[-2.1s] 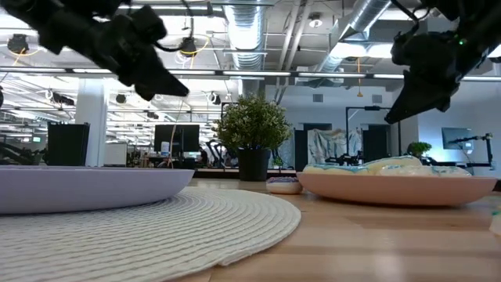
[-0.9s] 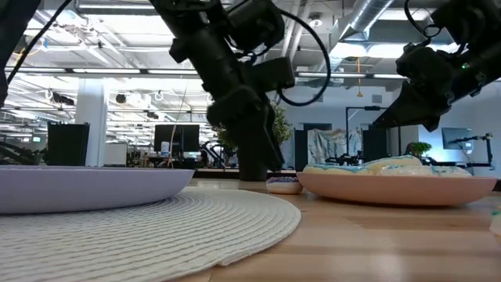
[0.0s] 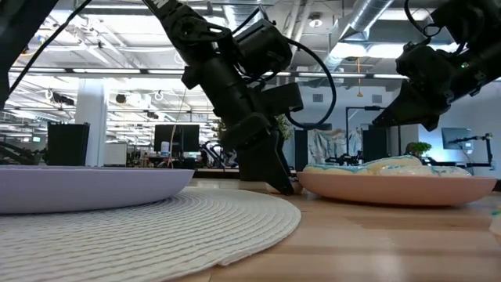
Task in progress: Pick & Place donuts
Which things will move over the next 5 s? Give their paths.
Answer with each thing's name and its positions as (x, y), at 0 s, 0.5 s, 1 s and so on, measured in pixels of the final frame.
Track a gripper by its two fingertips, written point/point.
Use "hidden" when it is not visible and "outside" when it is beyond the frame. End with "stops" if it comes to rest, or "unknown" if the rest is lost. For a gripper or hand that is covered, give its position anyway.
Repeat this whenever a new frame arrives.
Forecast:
small purple-frosted donut: (284, 186) (284, 186) (281, 185) (277, 184) (276, 184) (276, 184) (276, 184) (276, 184) (273, 178) (254, 145) (174, 145)
robot's left gripper: (292, 186)/(289, 196) (290, 188)/(287, 196) (289, 188)/(287, 196) (281, 169)/(279, 175) (281, 171)/(280, 175) (290, 170)/(292, 173) (280, 182)/(281, 187) (279, 185)/(280, 191) (277, 191)/(276, 196) (263, 158)/(263, 158) (172, 158)/(170, 158)

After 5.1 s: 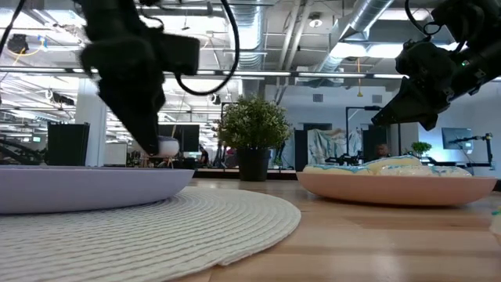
small purple-frosted donut: (157, 146) (141, 147) (142, 154) hidden hidden hidden hidden hidden hidden hidden hidden
robot's left gripper: (160, 157)/(158, 157) (146, 157)/(138, 157) (151, 164)/(142, 165) (154, 163)/(140, 166) (185, 113)/(186, 118) (210, 105)/(210, 105) (184, 114)/(184, 114) (165, 94)/(165, 94) (154, 114)/(154, 114) stops
robot's right gripper: (373, 123)/(373, 123) (372, 122)/(372, 122) (372, 122)/(372, 122) (372, 122)/(372, 122) (372, 122)/(372, 122) (372, 122)/(372, 122) (371, 121)/(371, 121) (376, 118)/(376, 118) (444, 120)/(444, 120) outside outside

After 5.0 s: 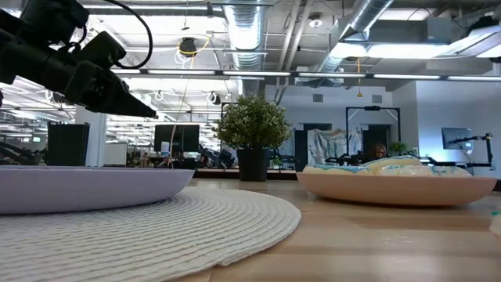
robot's right gripper: outside outside outside outside (438, 109)/(442, 118) (394, 144)/(400, 149) (391, 156)/(397, 160) (390, 147)/(395, 152) (393, 146)/(403, 154) (397, 147)/(412, 157) (395, 100)/(411, 119)

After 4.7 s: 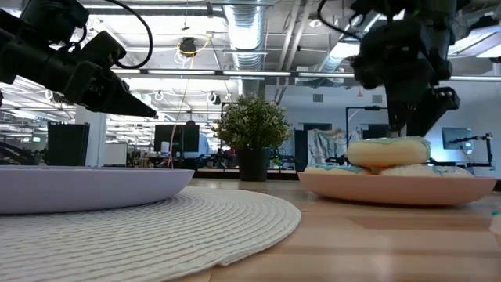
robot's left gripper: (156, 113)/(156, 113) (156, 113)/(156, 113) (155, 111)/(155, 111) (166, 73)/(166, 73) (235, 67)/(235, 67) (298, 51)/(298, 51) (306, 18)/(306, 18) (354, 25)/(354, 25) outside outside outside
robot's right gripper: (396, 135)/(411, 147) (399, 88)/(415, 109) (453, 80)/(460, 102) (413, 121)/(413, 130) (353, 103)/(344, 113) (381, 106)/(370, 120) (402, 72)/(389, 85) (410, 64)/(398, 73) stops

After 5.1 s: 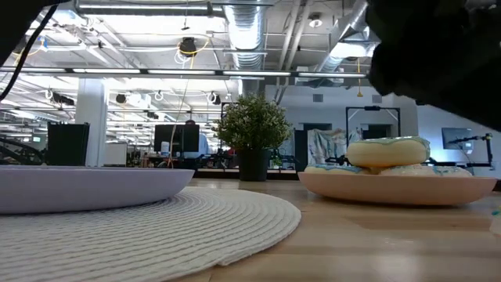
white donut with green sprinkles: (499, 222) (499, 224) (499, 224) (496, 223) (452, 119) (331, 77) (177, 123) (77, 161) hidden hidden hidden
robot's left gripper: outside outside outside outside outside (310, 39)/(320, 17) (164, 98)/(164, 93) (121, 180)/(117, 177) (116, 186)/(112, 184) (163, 96)/(163, 75) (182, 98)/(182, 98)

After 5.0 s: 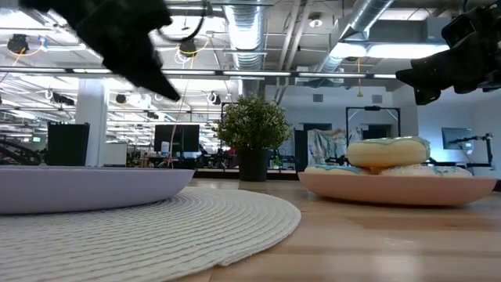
robot's left gripper: (182, 98)/(182, 98) (141, 95)/(141, 95) (130, 67)/(130, 67) stops

